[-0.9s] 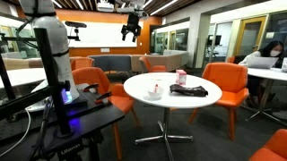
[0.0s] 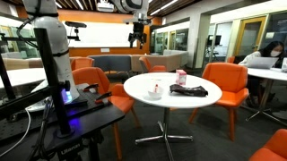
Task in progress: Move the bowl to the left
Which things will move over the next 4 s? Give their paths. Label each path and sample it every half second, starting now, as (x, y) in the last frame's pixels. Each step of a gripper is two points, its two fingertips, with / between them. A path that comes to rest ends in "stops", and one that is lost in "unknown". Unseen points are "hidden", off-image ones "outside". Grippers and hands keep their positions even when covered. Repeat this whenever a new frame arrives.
white bowl: (155, 93) (155, 93) (155, 93) (155, 93) (155, 93) (151, 90) (145, 87) (141, 86) (138, 86)
red marker: (156, 89) (156, 89) (156, 89) (156, 89) (157, 89) (153, 87) (146, 84) (141, 83) (138, 83)
gripper: (141, 49)/(132, 48) (148, 73)/(139, 72) (151, 84)/(142, 85) (152, 90)/(145, 91) (148, 91)/(147, 91) (146, 89)/(145, 89) (139, 86)/(138, 86) (135, 85)/(134, 86) (132, 86)/(125, 87)

